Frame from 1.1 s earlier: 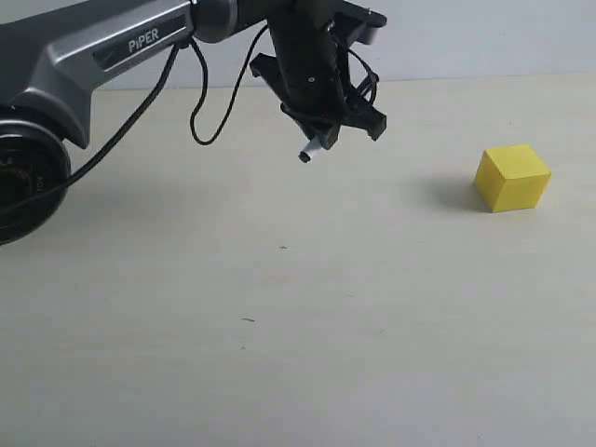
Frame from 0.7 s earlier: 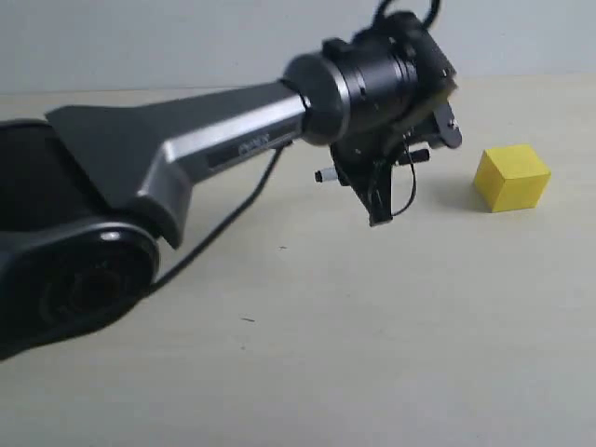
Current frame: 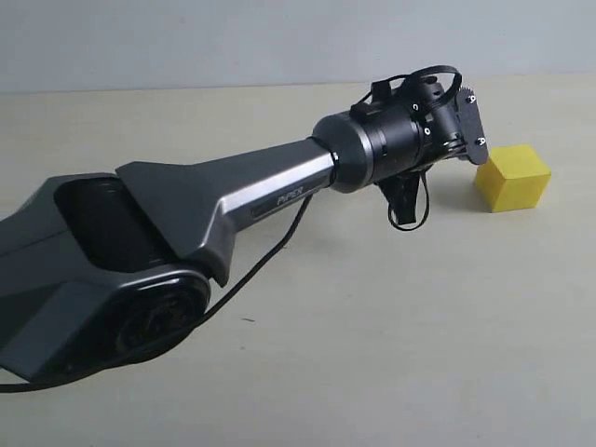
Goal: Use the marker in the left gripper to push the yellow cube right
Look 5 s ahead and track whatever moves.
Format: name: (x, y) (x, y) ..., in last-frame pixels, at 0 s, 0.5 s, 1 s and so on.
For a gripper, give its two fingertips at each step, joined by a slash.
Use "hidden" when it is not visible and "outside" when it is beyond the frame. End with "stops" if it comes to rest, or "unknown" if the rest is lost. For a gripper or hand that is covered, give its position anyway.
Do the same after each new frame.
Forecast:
black and white marker: hidden hidden hidden hidden hidden (344, 142) (279, 194) (280, 238) (288, 245) (290, 238) (285, 250)
robot's left gripper: (380, 155)/(383, 170) (384, 157)/(387, 172) (390, 163)/(392, 177) (402, 163)/(405, 178) (345, 158)/(352, 172) (335, 149)/(349, 158) (251, 221)/(268, 226) (265, 264)/(283, 265) (282, 270)/(300, 269) (286, 259)/(303, 257) (278, 275)/(295, 273)

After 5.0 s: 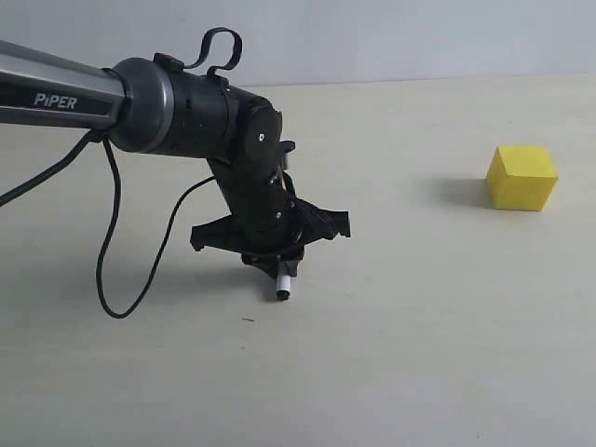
robot's left gripper: (278, 275)/(295, 273) (278, 275)/(295, 274) (269, 275)/(308, 273) (273, 256)/(314, 253) (369, 93)/(370, 93) (360, 85)/(361, 86) (192, 211)/(193, 212) outside outside outside outside

